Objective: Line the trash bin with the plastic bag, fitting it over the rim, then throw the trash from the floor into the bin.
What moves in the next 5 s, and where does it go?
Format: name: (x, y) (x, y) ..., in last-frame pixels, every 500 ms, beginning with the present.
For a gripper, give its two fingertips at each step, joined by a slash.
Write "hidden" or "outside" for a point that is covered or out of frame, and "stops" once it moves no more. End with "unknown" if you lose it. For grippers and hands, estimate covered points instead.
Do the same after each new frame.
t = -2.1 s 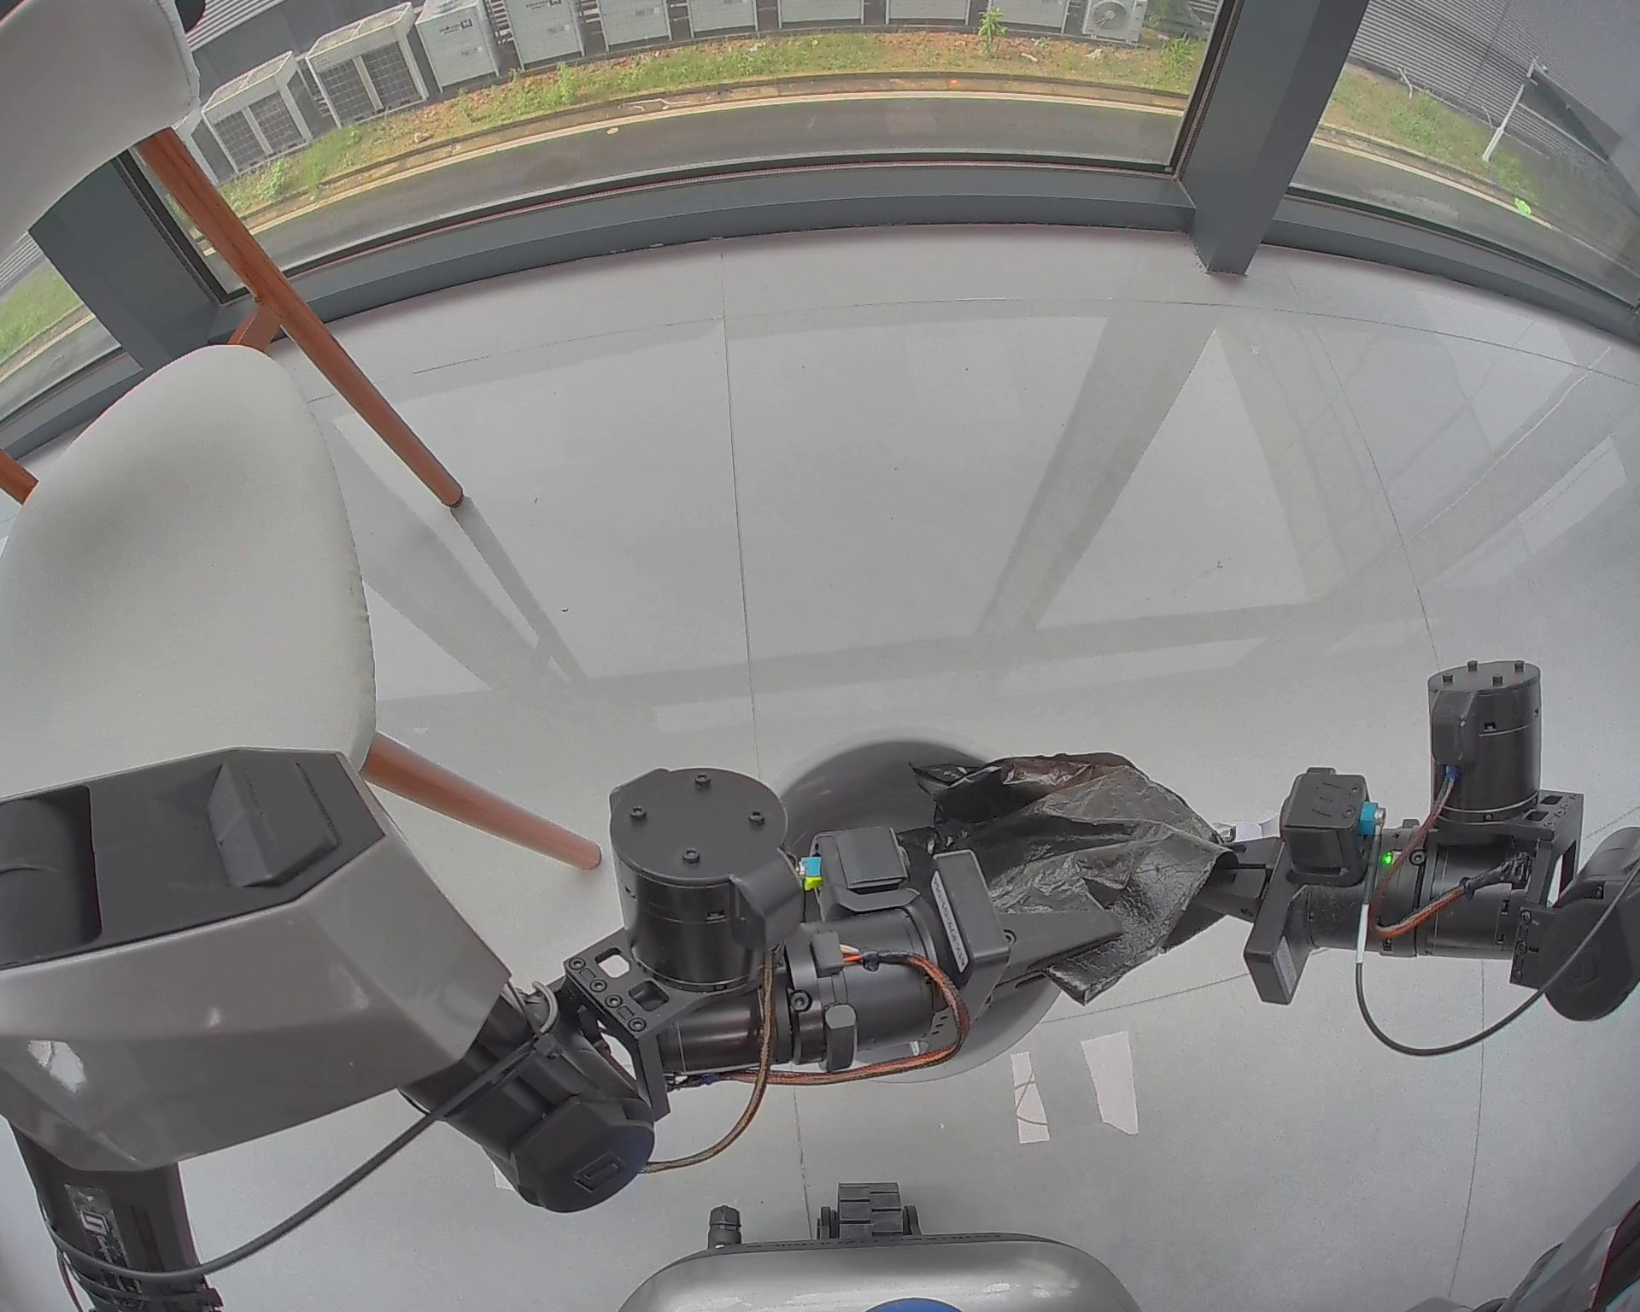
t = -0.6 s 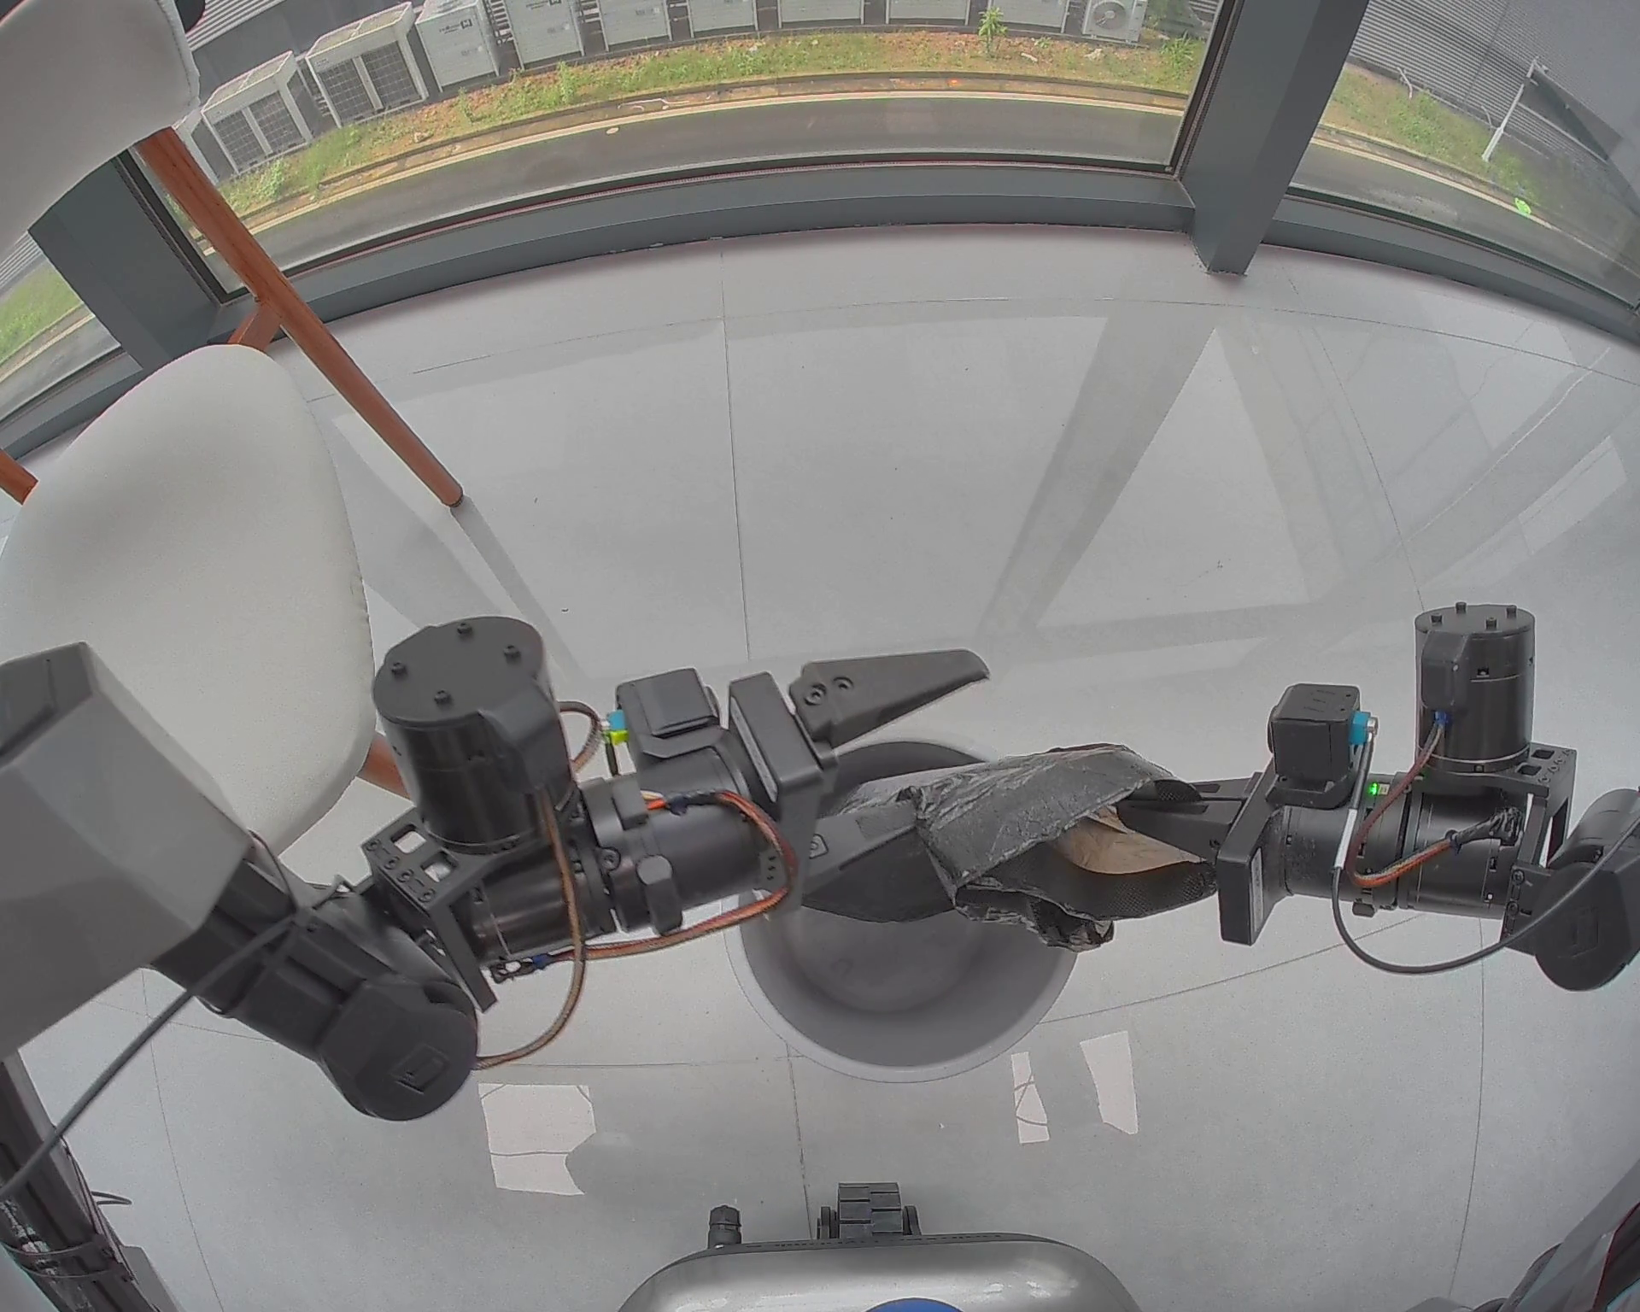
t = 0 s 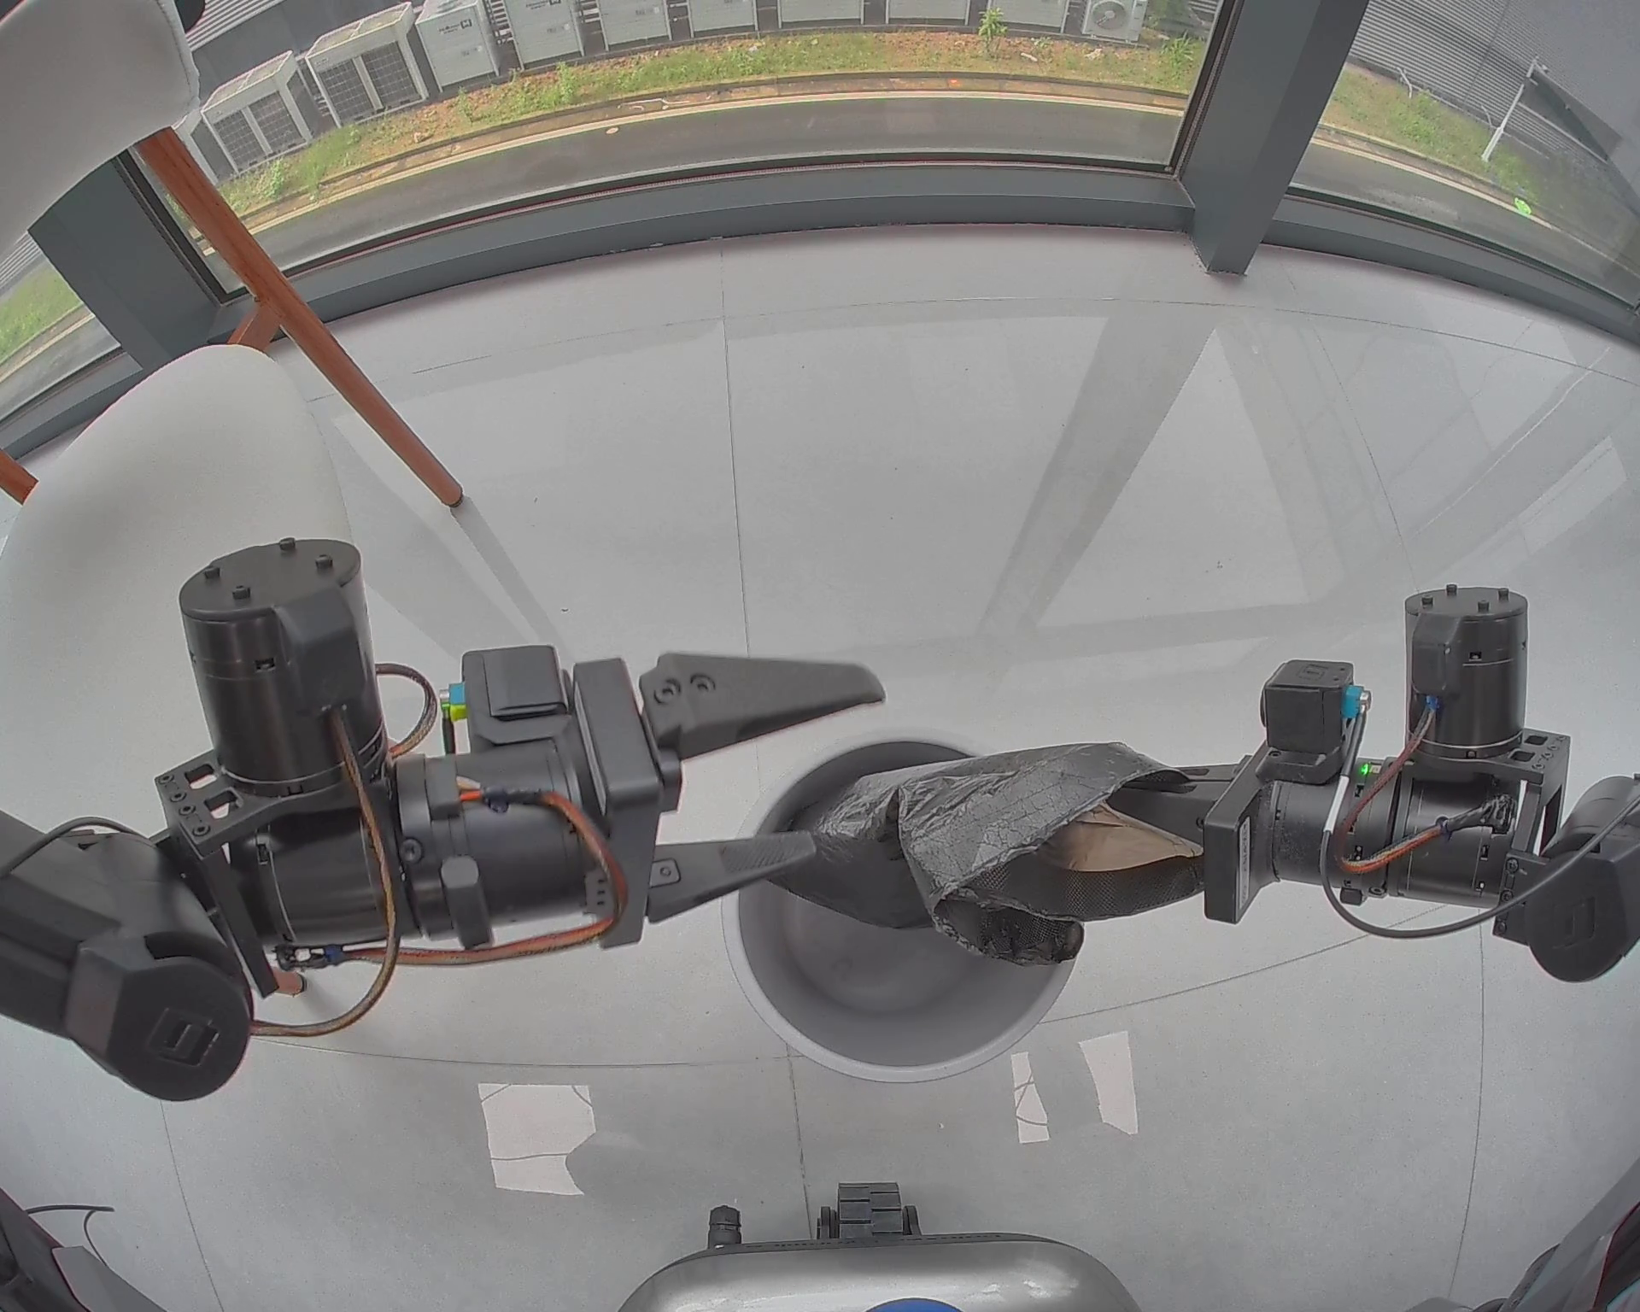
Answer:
black plastic bag: (984, 848) (986, 841) (989, 834) (997, 824) (1006, 814) (1014, 808) (1021, 805) (1028, 805) (1027, 804) (1015, 808) (963, 839)
robot's left gripper: (805, 831)/(870, 683) (743, 1032)/(885, 1039) (843, 1002)/(996, 1045) (902, 964)/(1052, 985) (908, 956)/(1051, 973) (880, 930)/(1014, 948) (922, 893)/(1056, 908) (984, 931)/(1028, 937) (994, 931)/(1000, 932) (943, 894)/(950, 894) (811, 954)/(818, 954)
robot's right gripper: (1112, 787)/(1116, 783) (1117, 776)/(1121, 773) (1122, 756)/(1126, 753) (1131, 742)/(1136, 740) (1134, 733)/(1139, 731) (1141, 723)/(1145, 720) (1140, 721)/(1144, 718) (1141, 717)/(1146, 715) (1142, 720)/(1147, 718) (1143, 734)/(1148, 731) (1138, 744)/(1143, 742)

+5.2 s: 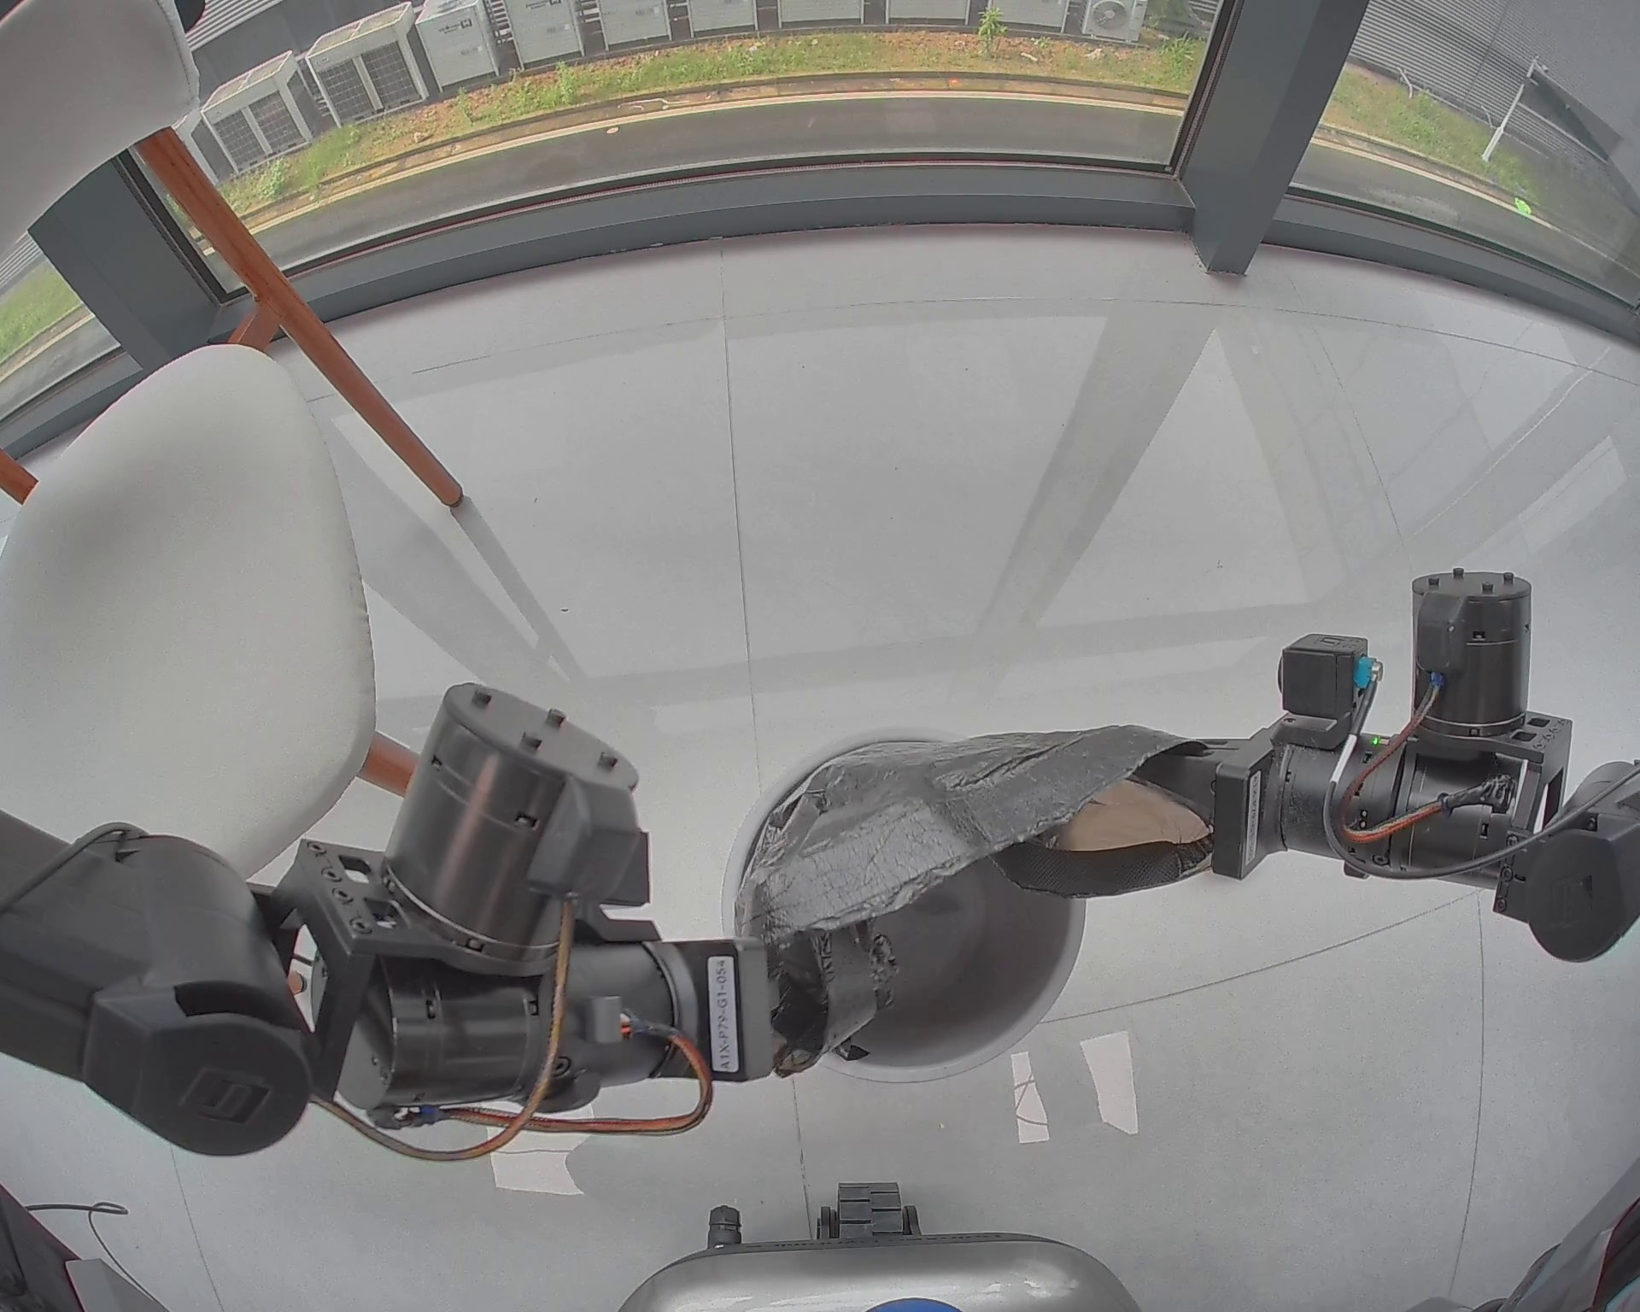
black plastic bag: (943, 851) (940, 887) (936, 978) (934, 982) (933, 967) (933, 966) (929, 966) (924, 966) (919, 971) (915, 976) (916, 953)
robot's left gripper: (760, 992)/(768, 992) (743, 1056)/(750, 1056) (693, 1151)/(700, 1152) (730, 1129)/(737, 1129) (732, 1130)/(739, 1130) (728, 1131)/(735, 1131) (728, 1128)/(735, 1128) (728, 1129)/(735, 1129) (731, 1127)/(738, 1127) (729, 1130)/(736, 1130) (748, 1076)/(755, 1076)
robot's right gripper: (1134, 753)/(1139, 750) (1145, 782)/(1149, 780) (1152, 851)/(1156, 848) (1128, 892)/(1132, 888) (1116, 905)/(1169, 857) (1165, 1018)/(1247, 986) (1040, 918)/(1143, 960) (933, 998)/(1058, 1055) (912, 953)/(1034, 1028) (966, 953)/(972, 957) (950, 819)/(956, 824)

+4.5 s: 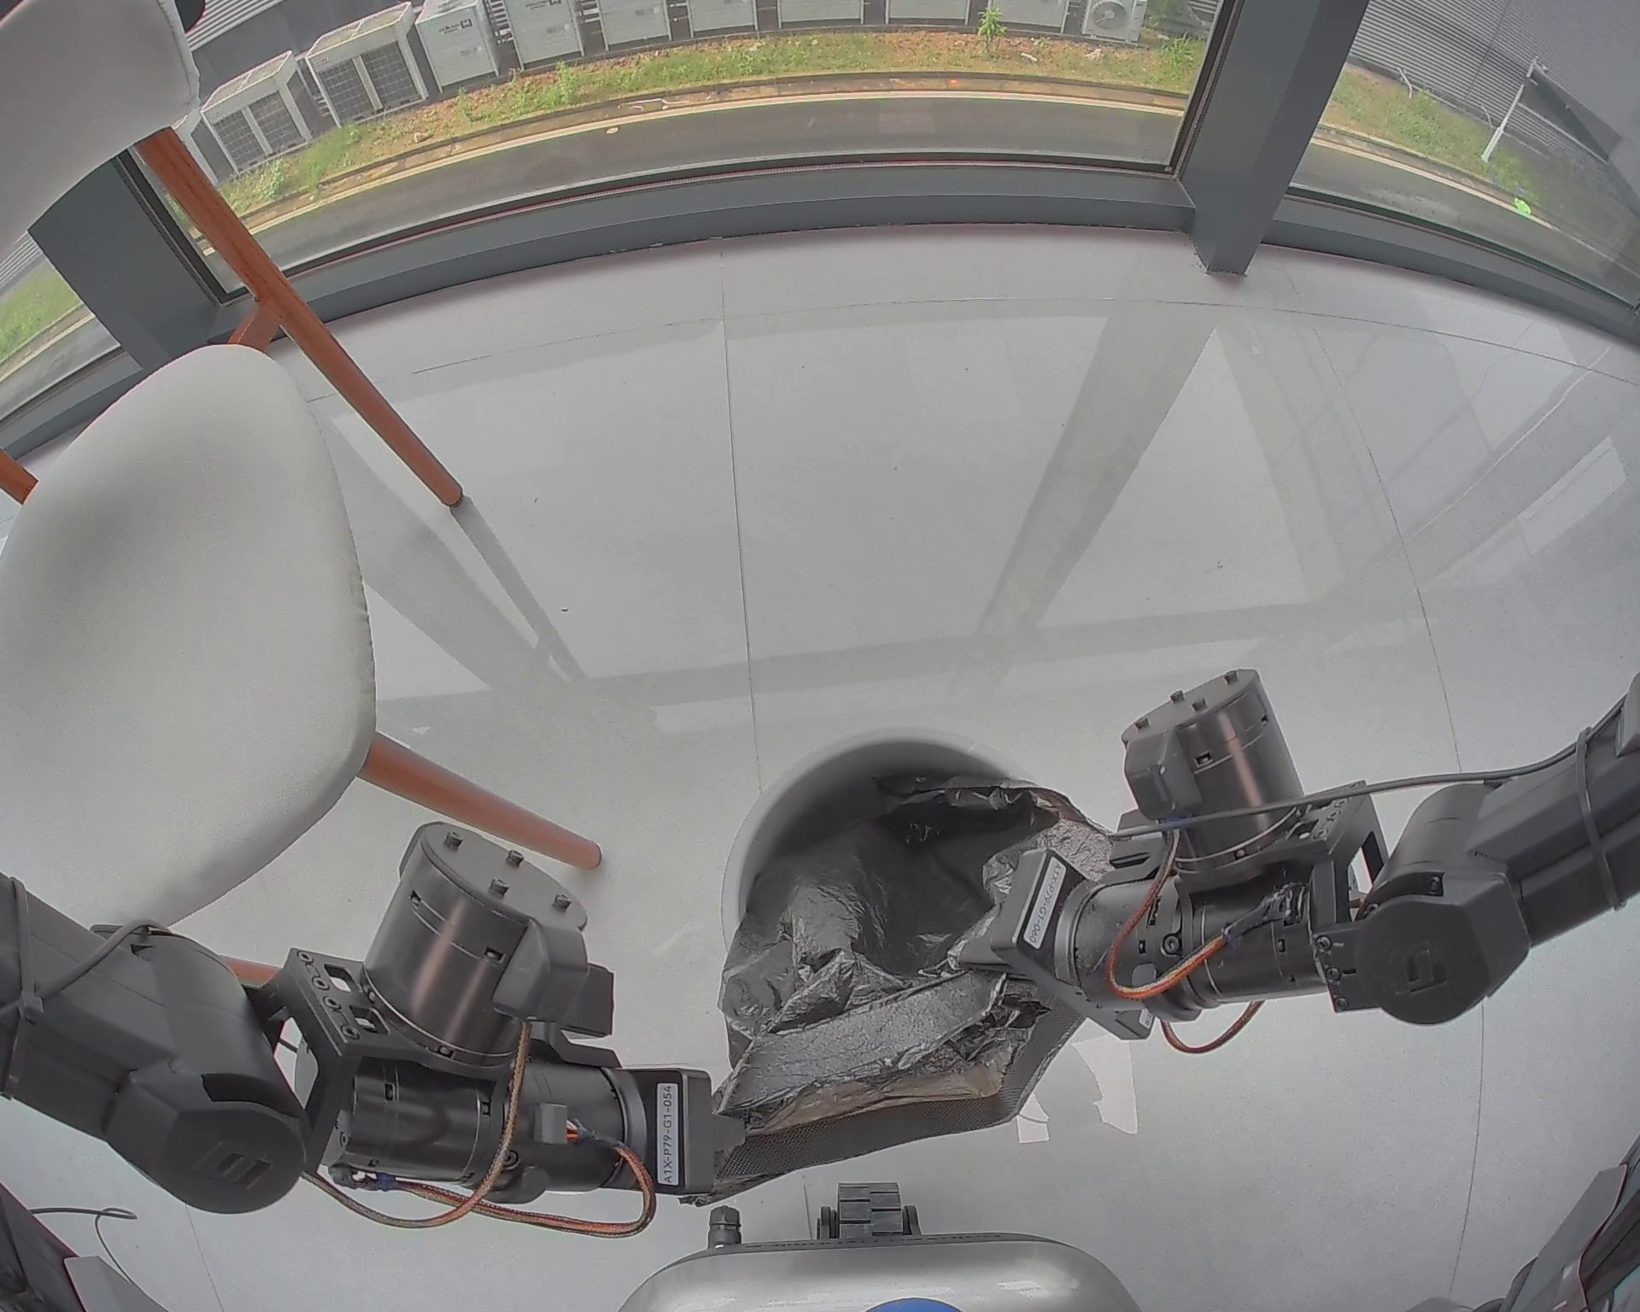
black plastic bag: (915, 976) (916, 953) (917, 930) (906, 899) (897, 871) (897, 860) (899, 856) (899, 841) (899, 822) stops
robot's left gripper: (729, 1130)/(736, 1130) (748, 1076)/(755, 1076) (772, 995)/(779, 994) (764, 937)/(770, 935) (733, 894)/(738, 891) (728, 894)/(733, 891) (727, 895)/(733, 892) (730, 881)/(736, 878) (733, 816)/(739, 813) (727, 767)/(732, 763) (728, 754)/(733, 749)
robot's right gripper: (966, 953)/(972, 957) (950, 819)/(956, 824) (929, 752)/(934, 758) (895, 693)/(901, 698) (872, 688)/(877, 693) (854, 675)/(890, 711) (890, 723)/(1010, 829) (907, 852)/(1029, 922) (887, 1021)/(1016, 1043) (882, 1028)/(1016, 1046) (857, 966)/(984, 1019)

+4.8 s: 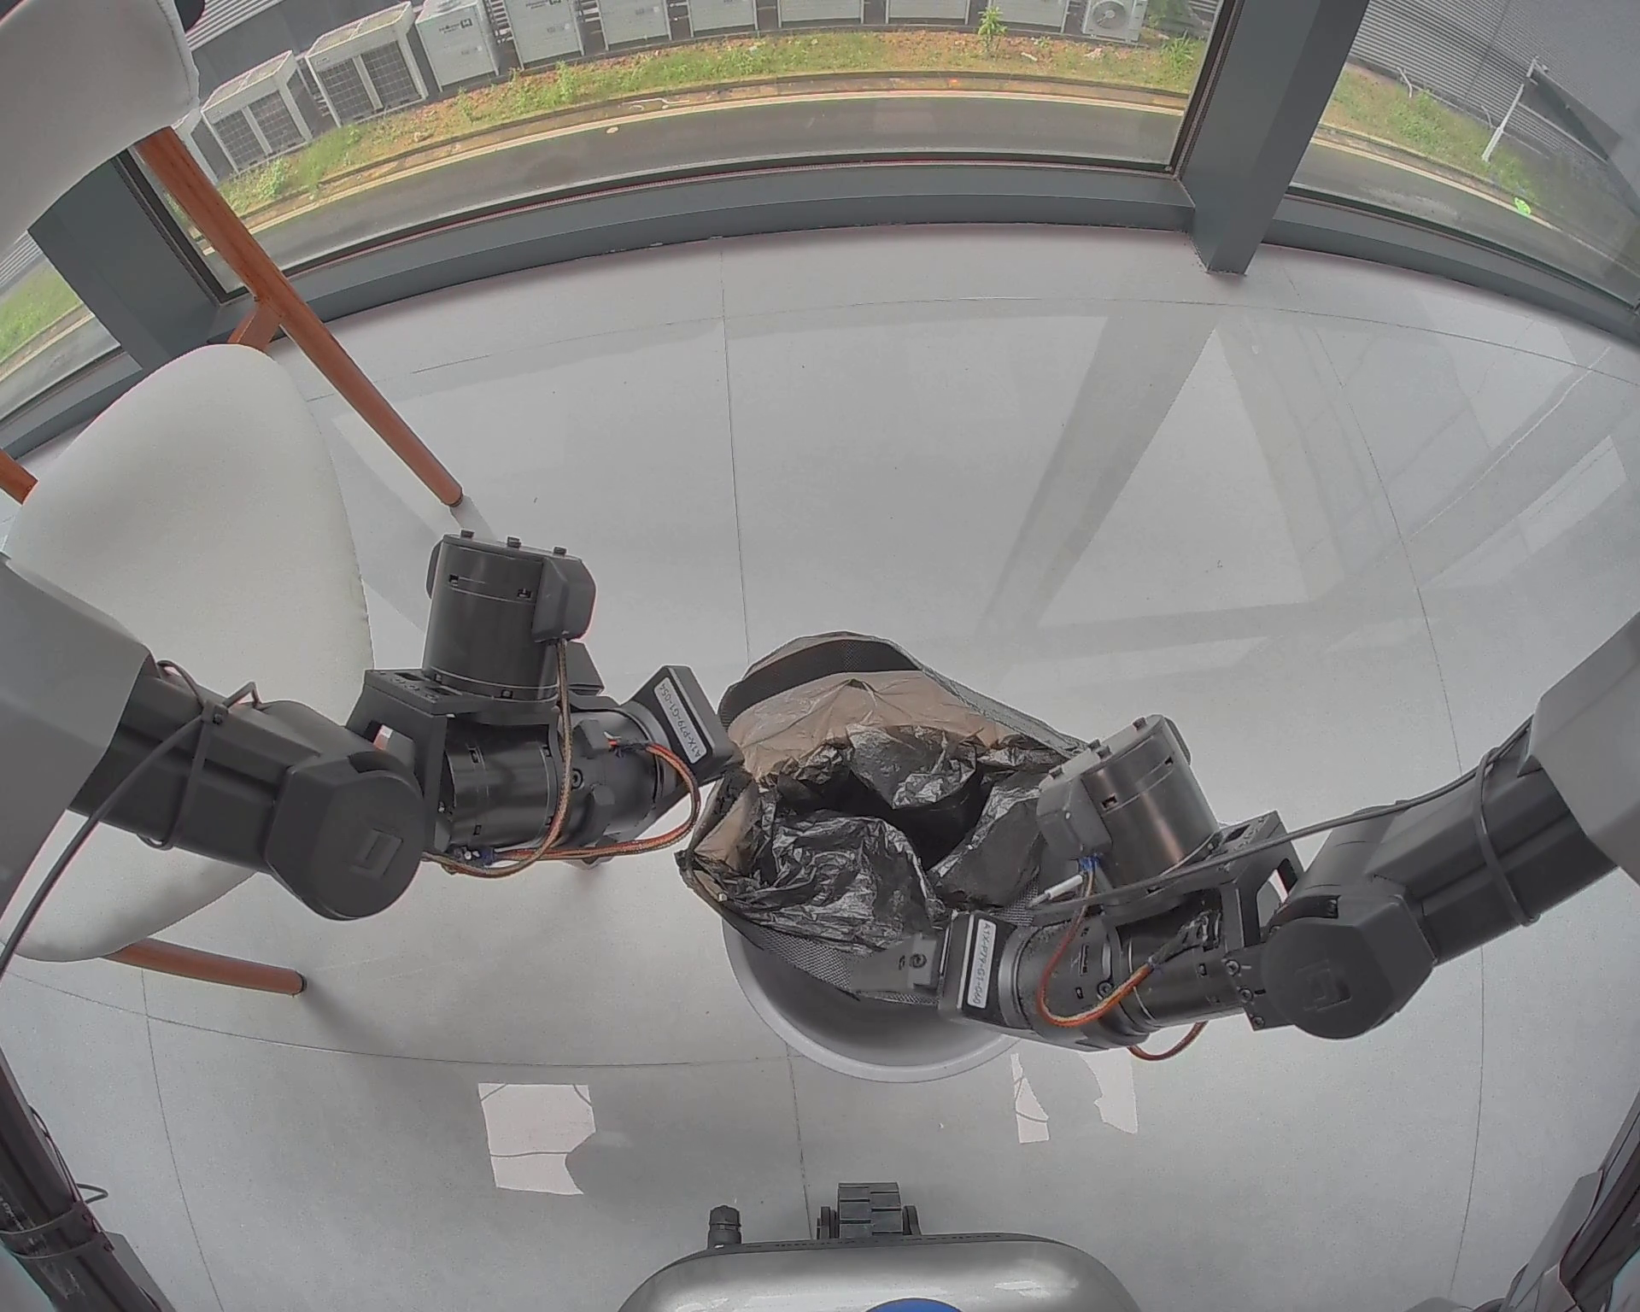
black plastic bag: (897, 817) (896, 817) (895, 817) (895, 830) (899, 890) (904, 951) (909, 999) (917, 998) (924, 1005) stops
robot's left gripper: (729, 759)/(733, 755) (728, 752)/(733, 748) (724, 750)/(729, 746) (724, 749)/(728, 745) (723, 753)/(728, 749) (717, 859)/(722, 855) (705, 905)/(710, 902) (727, 978)/(733, 975) (736, 1046)/(743, 1044) (736, 1056)/(751, 1051) (699, 1059)/(836, 1022)
robot's right gripper: (859, 980)/(991, 1017) (864, 956)/(986, 1028) (846, 941)/(960, 1027) (886, 911)/(954, 970) (925, 949)/(931, 953) (977, 1072)/(983, 1075) (994, 1168)/(1001, 1168) (965, 1154)/(972, 1155) (980, 1166)/(987, 1166) (990, 1176)/(996, 1176) (990, 1175)/(997, 1175)

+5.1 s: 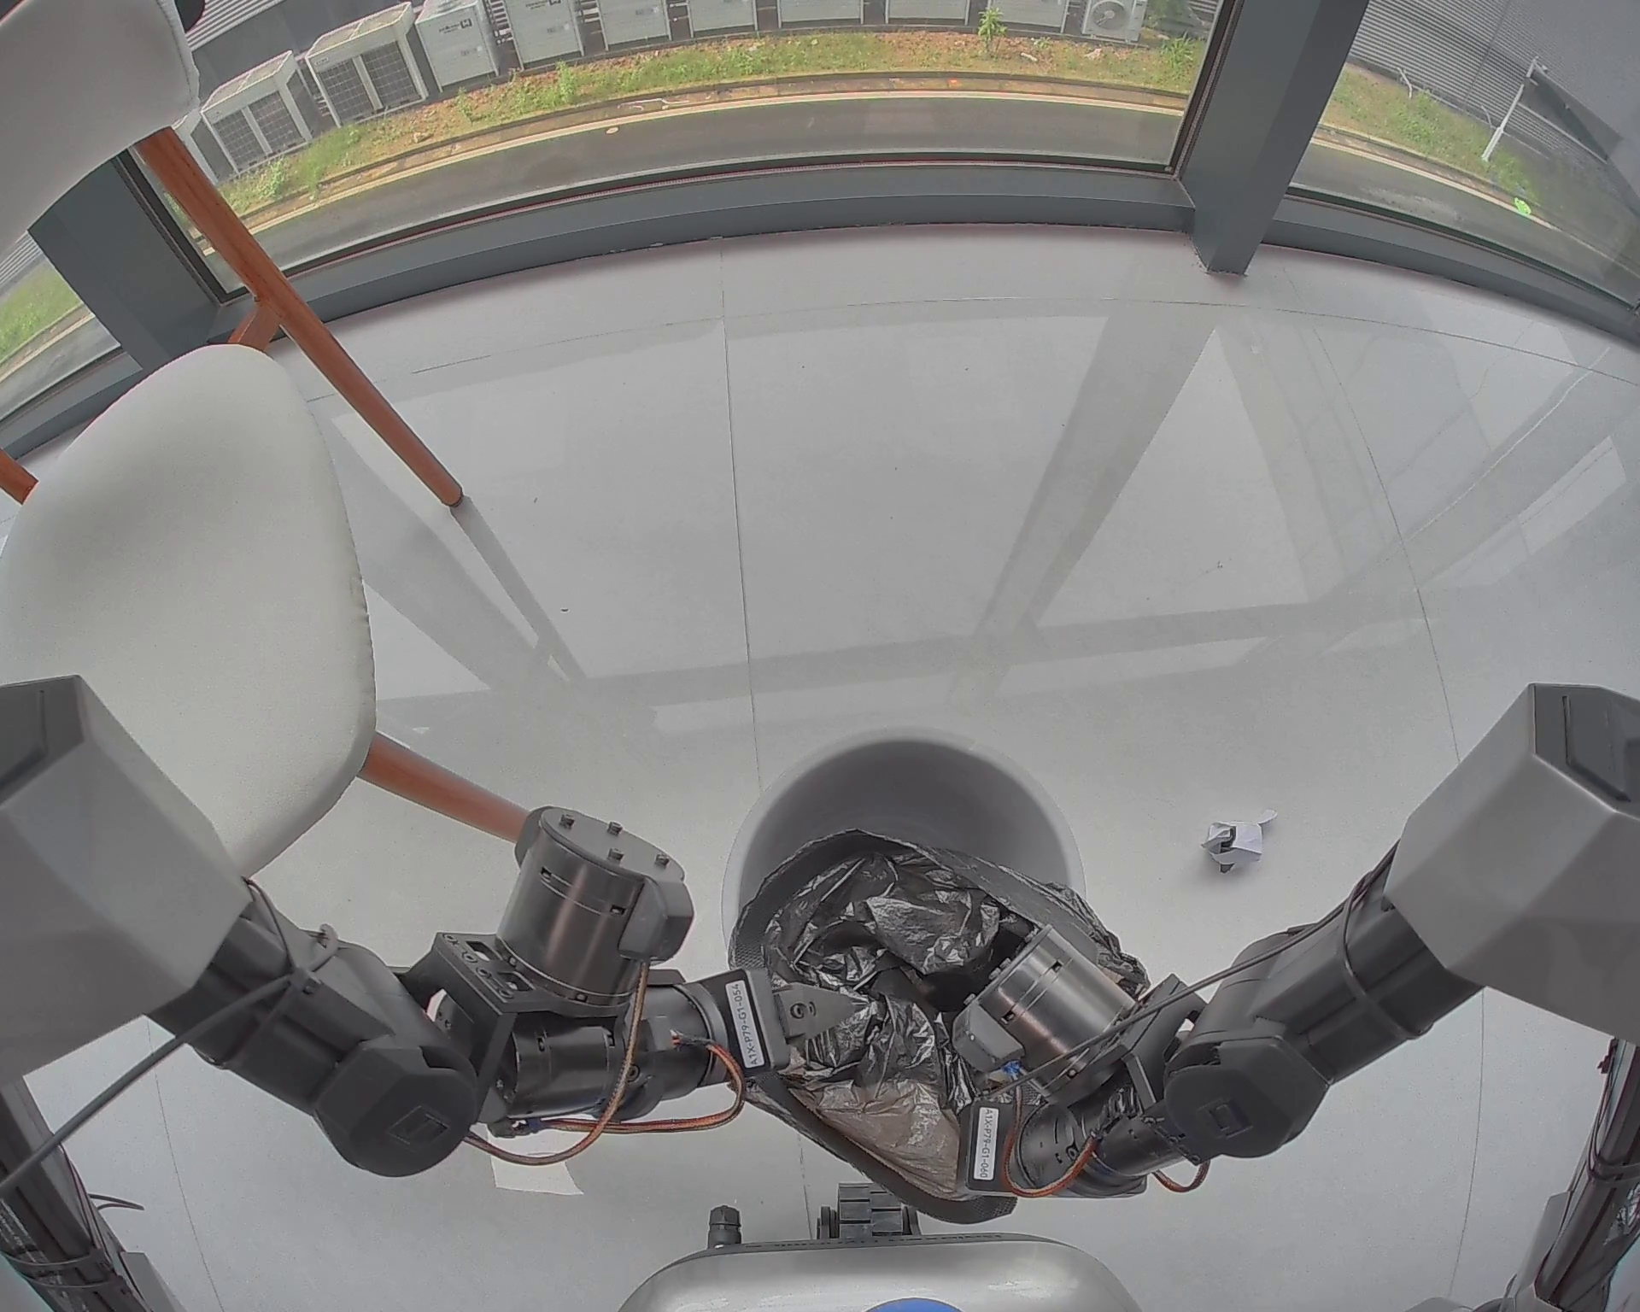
robot's left gripper: (711, 1042)/(838, 1007) (757, 1076)/(763, 1075) (706, 1089)/(712, 1087) (701, 1090)/(707, 1089) (700, 1071)/(713, 1069) (685, 1036)/(818, 1026) (761, 1058)/(770, 1057) (723, 1071)/(729, 1071) (701, 1036)/(706, 1035) (711, 1059)/(717, 1058) (723, 1037)/(728, 1036)
robot's right gripper: (990, 1174)/(996, 1174) (991, 1175)/(998, 1176) (987, 1170)/(994, 1170) (984, 1167)/(991, 1168) (985, 1168)/(992, 1169) (987, 1168)/(993, 1168) (987, 1167)/(993, 1167) (987, 1168)/(994, 1168) (984, 1166)/(998, 1167) (931, 1124)/(1071, 1142) (975, 1061)/(1119, 1033)

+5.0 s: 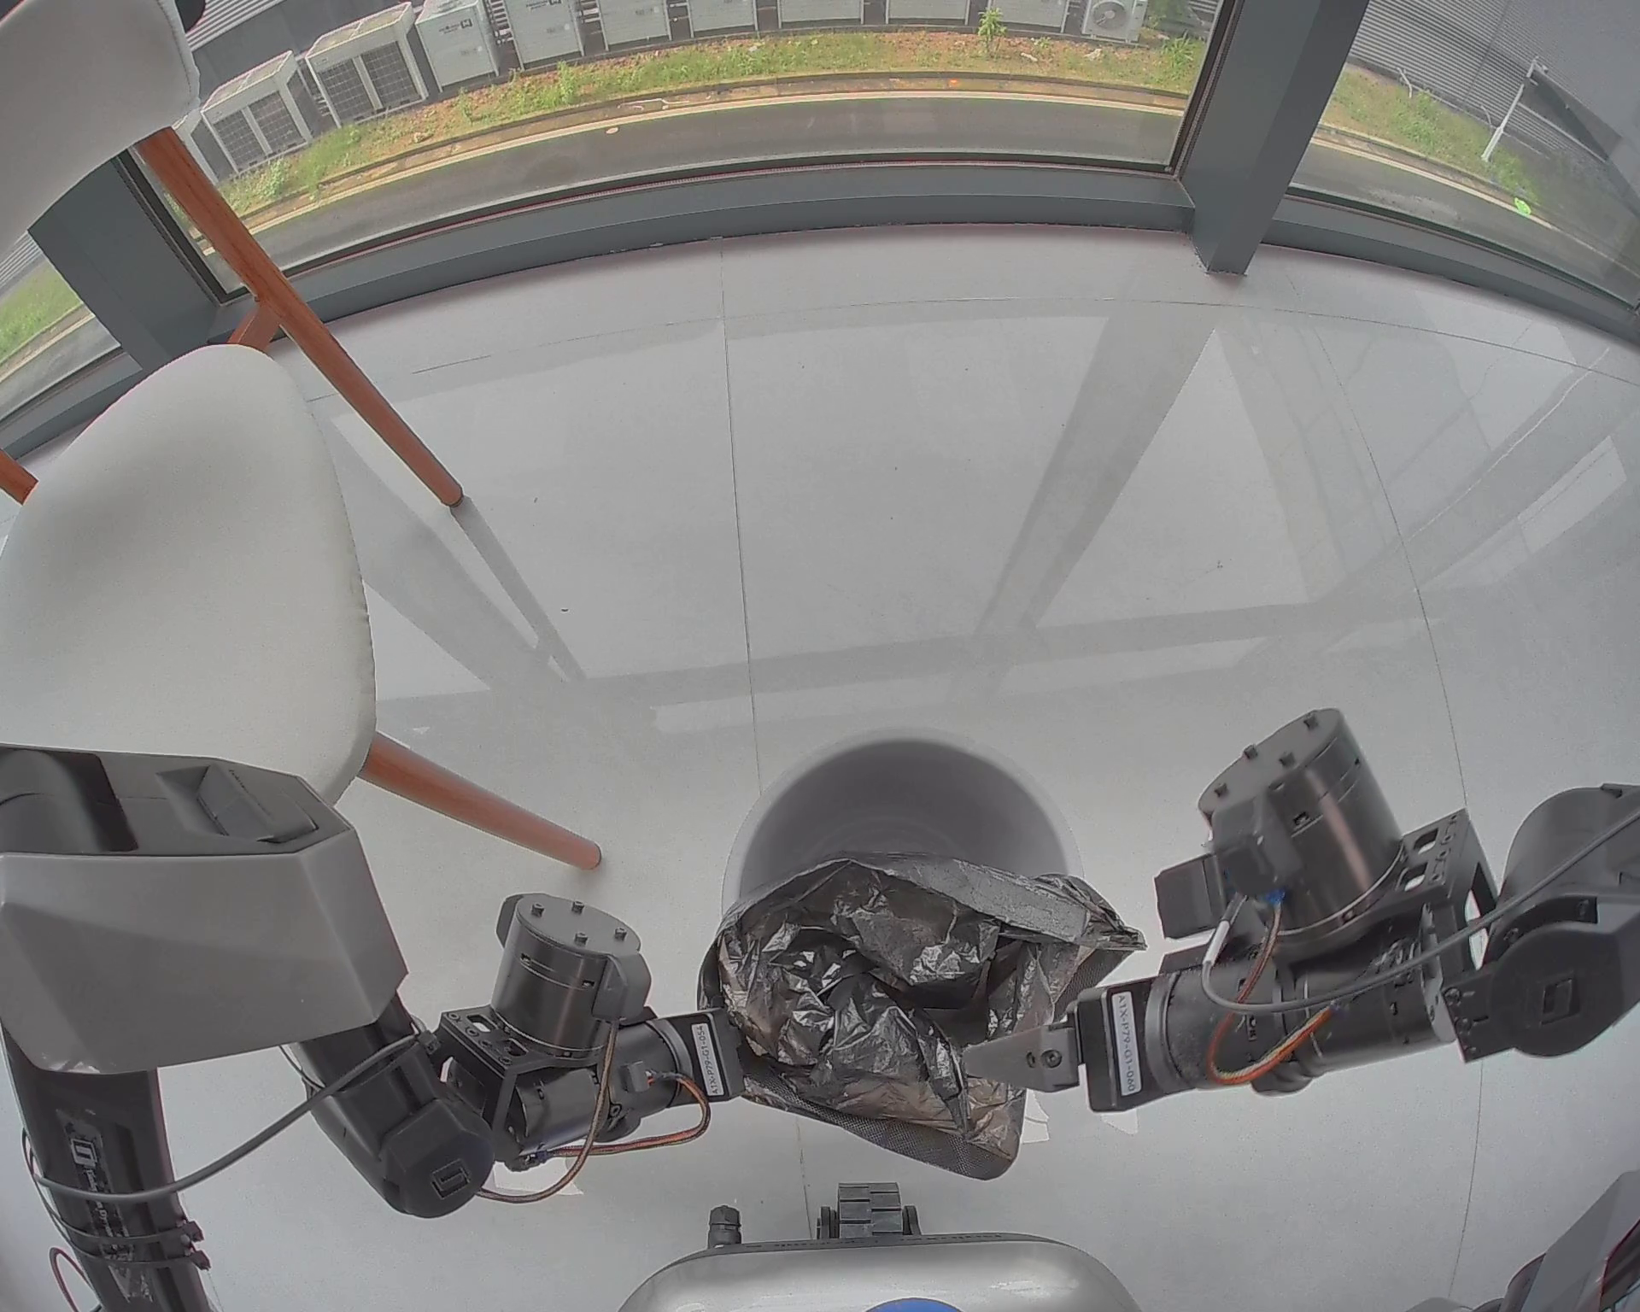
black plastic bag: (912, 1004) (915, 990) (918, 975) (922, 965) (934, 946) (938, 912) (925, 884) (922, 873) stops
gray round trash bin: (905, 905) (910, 899) (916, 893) (919, 889) (919, 885) (922, 878) stops
robot's left gripper: (723, 1037)/(728, 1036) (737, 1006)/(743, 1005) (746, 989)/(752, 987) (747, 986)/(752, 985) (743, 979)/(749, 978) (751, 934)/(757, 932) (723, 871)/(728, 869) (712, 845)/(717, 843) stops
robot's right gripper: (975, 1061)/(1119, 1033) (923, 860)/(1046, 783) (890, 885)/(987, 777) (898, 866)/(961, 795) (954, 768)/(958, 764) (963, 698)/(967, 695) (953, 655)/(957, 651) (961, 642)/(965, 638) (956, 633)/(960, 629) (921, 673)/(1012, 596) (942, 658)/(1035, 583)

